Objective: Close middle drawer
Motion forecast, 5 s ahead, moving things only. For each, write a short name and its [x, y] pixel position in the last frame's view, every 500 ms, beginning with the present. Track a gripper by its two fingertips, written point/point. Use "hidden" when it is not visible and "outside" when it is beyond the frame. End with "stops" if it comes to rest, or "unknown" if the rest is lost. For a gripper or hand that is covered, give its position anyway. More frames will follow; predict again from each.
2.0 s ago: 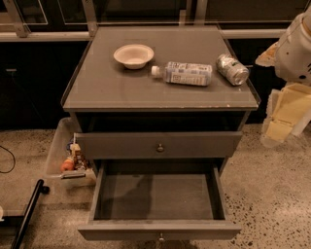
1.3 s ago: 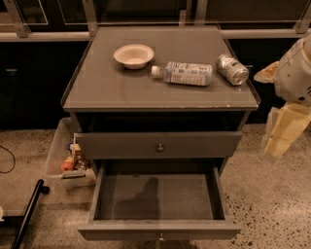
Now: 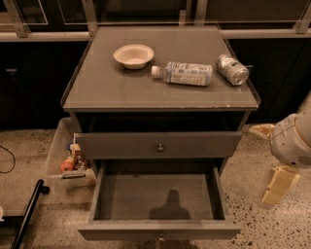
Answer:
robot gripper with yellow fingers: [249, 129]/[264, 207] [245, 142]/[257, 215] [241, 155]/[250, 224] [236, 164]/[243, 226] [231, 173]/[235, 227] [226, 186]/[227, 224] [217, 207]/[217, 212] [216, 209]/[217, 213] [212, 215]/[212, 219] [205, 223]/[205, 227] [198, 231]/[198, 234]

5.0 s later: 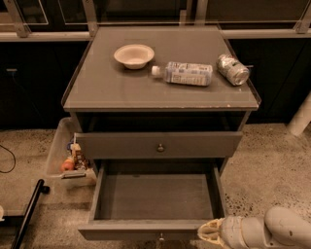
gray middle drawer with knob: [159, 202] [159, 202] [159, 202] [159, 202] [159, 202] [159, 194] [159, 186] [159, 182] [159, 179] [159, 174] [159, 170]
robot gripper with yellow fingers: [198, 231]/[198, 234] [197, 232]/[197, 236] [195, 233]/[195, 237] [194, 234]/[194, 239] [194, 235]/[194, 239] [191, 224]/[192, 242] [188, 213]/[190, 246] [188, 211]/[189, 229] [188, 208]/[188, 212] [192, 198]/[192, 201] [192, 197]/[192, 200]

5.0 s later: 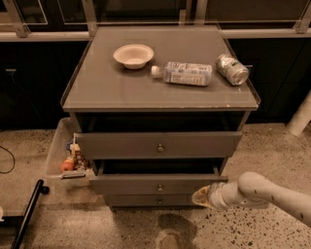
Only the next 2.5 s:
robot gripper with yellow fingers: [192, 197]/[192, 200] [190, 197]/[190, 200] [186, 183]/[188, 207] [190, 173]/[197, 221] [193, 176]/[201, 226] [203, 179]/[214, 233]

